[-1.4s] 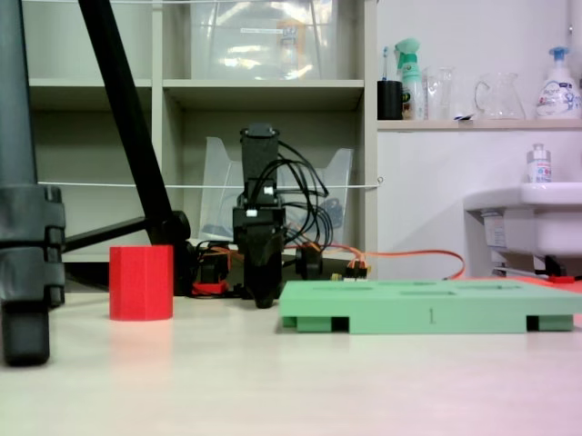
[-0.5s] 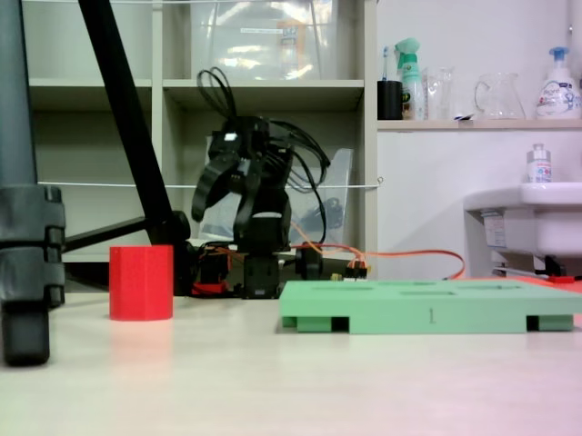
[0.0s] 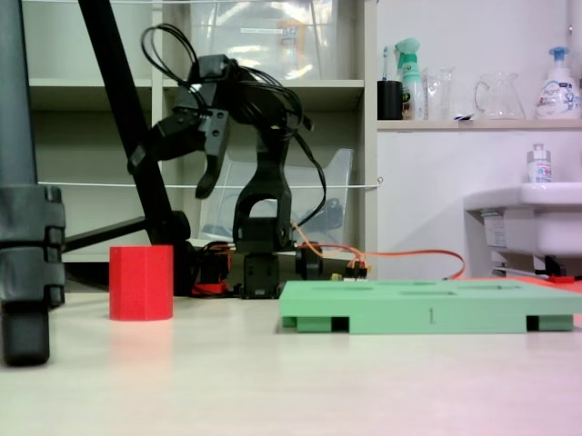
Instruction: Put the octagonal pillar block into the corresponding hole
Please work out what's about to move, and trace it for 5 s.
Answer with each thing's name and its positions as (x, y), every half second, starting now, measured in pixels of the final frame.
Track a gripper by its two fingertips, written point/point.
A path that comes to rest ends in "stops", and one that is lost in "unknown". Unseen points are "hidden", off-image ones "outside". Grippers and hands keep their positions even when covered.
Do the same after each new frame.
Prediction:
red octagonal pillar block: (141, 282) (140, 282) (139, 282) (150, 274) (206, 233) (280, 200) (360, 219) (390, 239) (409, 250) (414, 255) (417, 259)
gripper: (133, 183)/(192, 191) (112, 248)/(174, 251) (103, 269)/(165, 271) (105, 273)/(159, 274) (137, 237)/(189, 238) (270, 173)/(320, 173) (338, 206)/(381, 202) (381, 213)/(418, 207) (401, 227)/(434, 224) (414, 234)/(442, 233) (429, 233)/(446, 238)

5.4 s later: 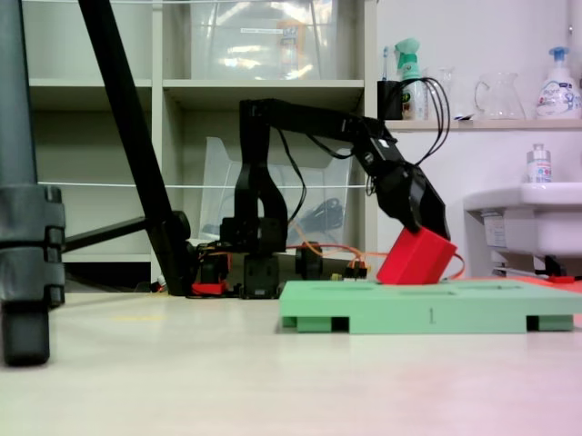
gripper: (425, 237)/(443, 243) (408, 238)/(427, 242) (402, 254)/(422, 258) (387, 288)/(402, 287) (393, 287)/(415, 287) (387, 281)/(415, 279) (404, 242)/(443, 241) (402, 257)/(436, 257) (387, 261)/(408, 261) (384, 263)/(412, 262) (410, 257)/(447, 257)

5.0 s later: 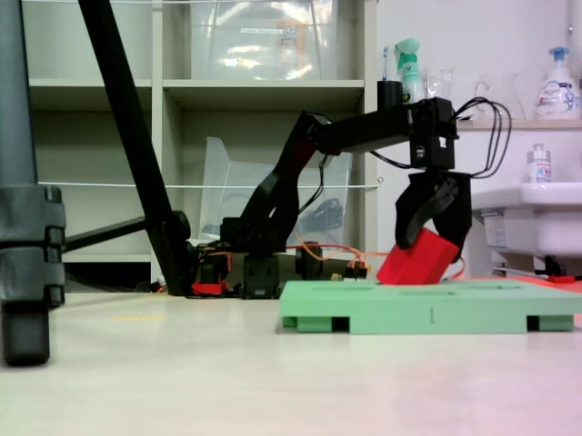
red octagonal pillar block: (417, 261) (416, 258) (416, 255) (416, 255) (412, 254) (409, 253) (410, 253) (410, 255) (409, 260) (408, 267) (406, 274)
gripper: (410, 257)/(447, 257) (404, 254)/(437, 254) (399, 246)/(433, 247) (409, 246)/(430, 247) (388, 259)/(416, 258) (375, 264)/(407, 263) (376, 272)/(405, 272) (378, 272)/(410, 271) (367, 282)/(404, 280) (371, 287)/(400, 286) (355, 236)/(386, 239)

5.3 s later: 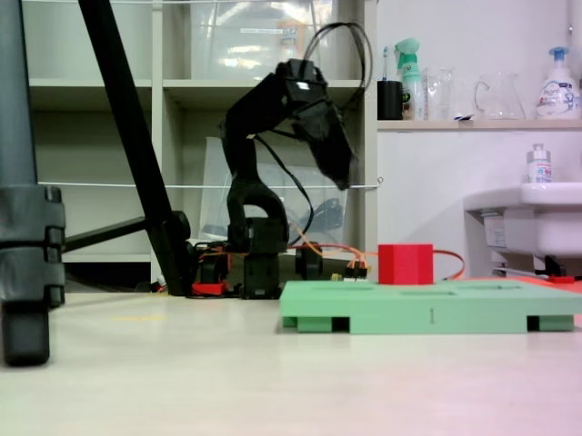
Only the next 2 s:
gripper: (326, 149)/(341, 180) (254, 188)/(258, 238) (247, 246)/(250, 282) (249, 286)/(252, 314) (249, 286)/(252, 314)

